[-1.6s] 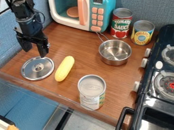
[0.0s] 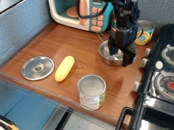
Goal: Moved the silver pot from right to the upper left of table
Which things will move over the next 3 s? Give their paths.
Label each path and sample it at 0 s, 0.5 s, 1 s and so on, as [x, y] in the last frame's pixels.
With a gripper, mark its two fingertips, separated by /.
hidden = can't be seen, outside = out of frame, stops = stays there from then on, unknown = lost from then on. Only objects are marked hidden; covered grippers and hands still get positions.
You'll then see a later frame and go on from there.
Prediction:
silver pot: [115, 52] [115, 53] [111, 54] [101, 51] [89, 45] [77, 44] [70, 44]
black robot gripper: [113, 54]/[125, 66] [113, 60]/[122, 70] [114, 62]/[119, 70] [108, 58]/[111, 64] [97, 49]/[100, 54] [84, 47]/[88, 53] [76, 49]/[81, 55]

